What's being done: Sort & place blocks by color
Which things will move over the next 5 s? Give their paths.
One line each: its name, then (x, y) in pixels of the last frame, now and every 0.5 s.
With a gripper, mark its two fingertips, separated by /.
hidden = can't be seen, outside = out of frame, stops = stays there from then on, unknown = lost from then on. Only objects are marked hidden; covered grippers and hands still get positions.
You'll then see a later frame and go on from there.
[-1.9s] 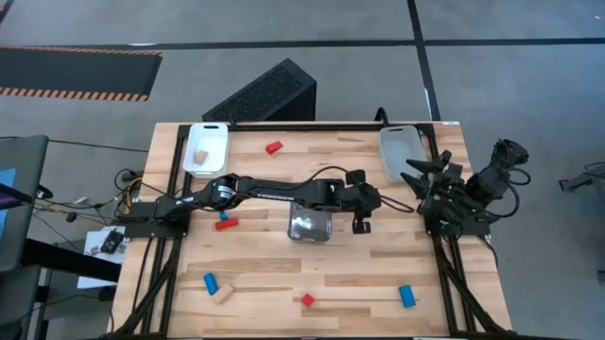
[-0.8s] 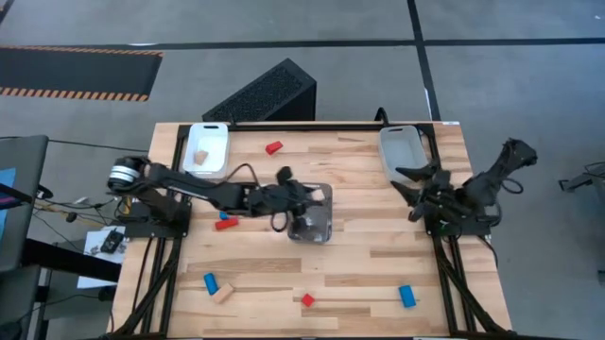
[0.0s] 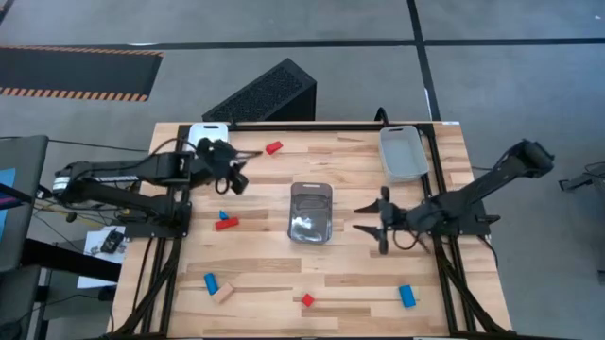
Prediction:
small wooden block: (255, 151) hidden hidden hidden hidden hidden hidden hidden (214, 160) stops
robot's left gripper: (239, 156)/(244, 161) (211, 157)/(217, 159) (207, 153)/(214, 155) (204, 160)/(210, 162) (204, 159)/(214, 162) (204, 156)/(214, 160) (200, 145)/(210, 151) (228, 172)/(235, 182) (229, 221)/(234, 233) (200, 234)/(205, 246) (188, 226)/(193, 237)
robot's right gripper: (352, 226)/(353, 211) (344, 225)/(347, 210) (345, 223)/(347, 209) (347, 224)/(349, 210) (348, 224)/(351, 210) (348, 224)/(351, 210) (346, 218)/(350, 205) (328, 244)/(331, 231) (281, 282)/(284, 265) (237, 296)/(236, 279) (226, 295)/(223, 275)

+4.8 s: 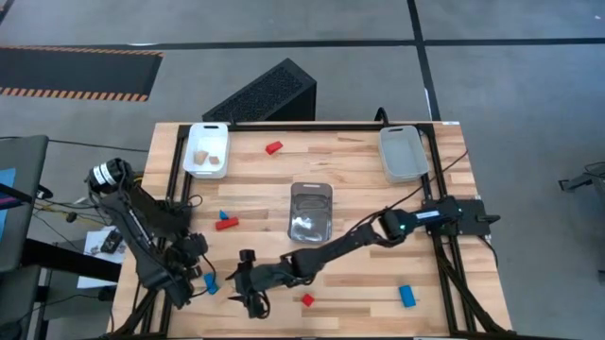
long wooden block: (223, 293) (223, 293) (223, 293) (223, 293) (222, 291) (230, 282) (243, 280) (262, 266) (288, 261) (292, 254) (294, 249)
robot's left gripper: (192, 233)/(196, 245) (191, 224)/(196, 236) (189, 225)/(195, 236) (190, 225)/(195, 236) (190, 226)/(194, 237) (192, 231)/(197, 243) (208, 256)/(210, 269) (213, 271)/(214, 285) (239, 256)/(241, 271) (275, 246)/(277, 268) (288, 233)/(290, 254)
robot's right gripper: (229, 297)/(227, 278) (228, 294)/(223, 275) (232, 299)/(225, 280) (233, 297)/(227, 282) (231, 292)/(228, 283) (242, 282)/(240, 274) (258, 281)/(255, 273) (266, 275)/(264, 267) (290, 265)/(289, 256) (298, 259)/(298, 250) (298, 255)/(299, 246)

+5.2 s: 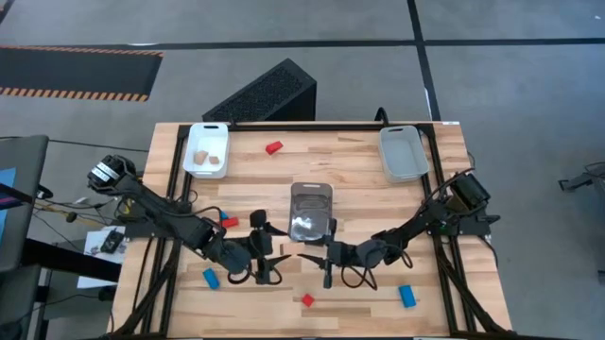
long wooden block: (294, 248) (294, 248) (268, 223) hidden hidden hidden hidden hidden hidden hidden (210, 141)
robot's left gripper: (290, 234)/(292, 253) (290, 243)/(291, 250) (272, 220)/(274, 227) (231, 159)/(237, 164) (208, 135)/(214, 139) (206, 141)/(212, 143) (206, 143)/(212, 145) (206, 141)/(212, 143) (199, 137)/(213, 143) (206, 123)/(220, 129) (241, 159)/(250, 166)
robot's right gripper: (298, 254)/(299, 245) (298, 254)/(300, 243) (302, 243)/(308, 228) (302, 239)/(307, 228) (309, 246)/(313, 236) (308, 235)/(312, 226) (309, 244)/(313, 234) (316, 249)/(320, 239) (316, 250)/(320, 240) (316, 249)/(320, 239) (309, 251)/(313, 240)

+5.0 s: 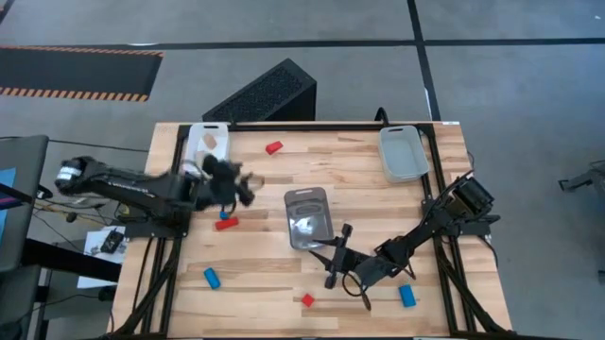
robot's left gripper: (243, 163)/(252, 171) (253, 196)/(258, 206) (252, 182)/(257, 190) (253, 187)/(259, 195) (251, 187)/(256, 195) (249, 178)/(255, 186) (254, 147)/(262, 155) (267, 141)/(276, 150) (268, 144)/(275, 153) (270, 146)/(273, 150) (270, 144)/(273, 148)
robot's right gripper: (309, 251)/(313, 240) (289, 226)/(293, 214) (286, 164)/(289, 151) (282, 148)/(284, 135) (275, 144)/(276, 131) (277, 154)/(278, 142) (280, 150)/(281, 138) (287, 136)/(289, 127) (291, 132)/(293, 123) (291, 131)/(293, 122) (298, 130)/(300, 122)

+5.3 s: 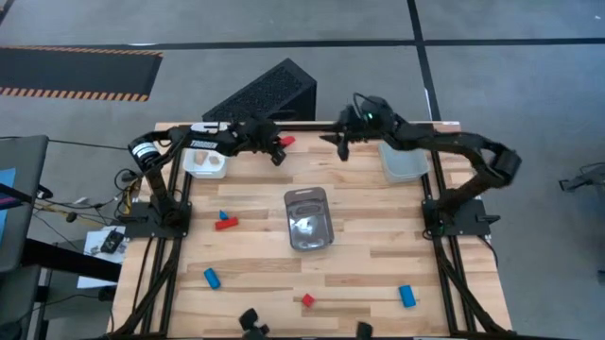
red triangular block: (285, 142) (324, 146) (349, 150) (374, 154) (389, 156) (387, 153) (383, 144) (390, 145) (399, 148) (403, 151) (404, 152)
robot's left gripper: (282, 142)/(285, 146) (319, 146)/(322, 152) (353, 154)/(355, 160) (381, 155)/(382, 161) (391, 154)/(392, 160) (386, 155)/(387, 161) (375, 143)/(377, 148) (382, 138)/(383, 144) (392, 146)/(392, 152) (399, 149)/(399, 156) (399, 148)/(399, 155)
robot's right gripper: (319, 137)/(321, 130) (343, 151)/(345, 144) (377, 147)/(378, 139) (381, 148)/(383, 143) (383, 148)/(384, 144) (382, 151)/(383, 147) (395, 155)/(396, 151) (401, 152)/(404, 150) (412, 143)/(420, 138) (408, 148)/(418, 143) (407, 151)/(411, 148)

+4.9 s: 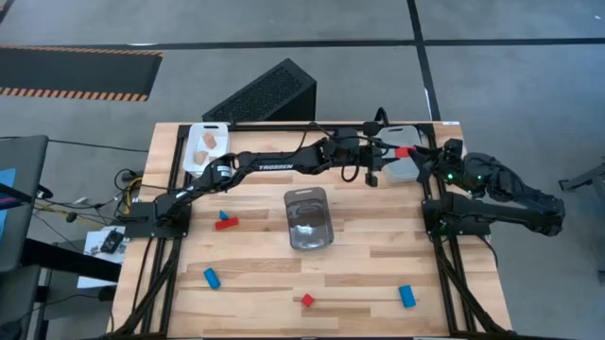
robot's left gripper: (399, 149)/(399, 156) (400, 146)/(400, 154) (390, 138)/(392, 156) (365, 158)/(365, 168) (343, 165)/(343, 168) (331, 172)/(332, 175) (321, 167)/(321, 171) (312, 184)/(312, 187) (285, 187)/(286, 190) (266, 203)/(267, 206) (237, 217)/(241, 223)
robot's right gripper: (407, 150)/(412, 147) (407, 150)/(409, 149) (404, 148)/(405, 148) (402, 151)/(403, 151) (400, 153)/(401, 152) (397, 157)/(398, 156) (396, 155)/(399, 154) (393, 155)/(399, 152) (373, 155)/(379, 150) (340, 177)/(344, 169) (316, 216)/(316, 204)

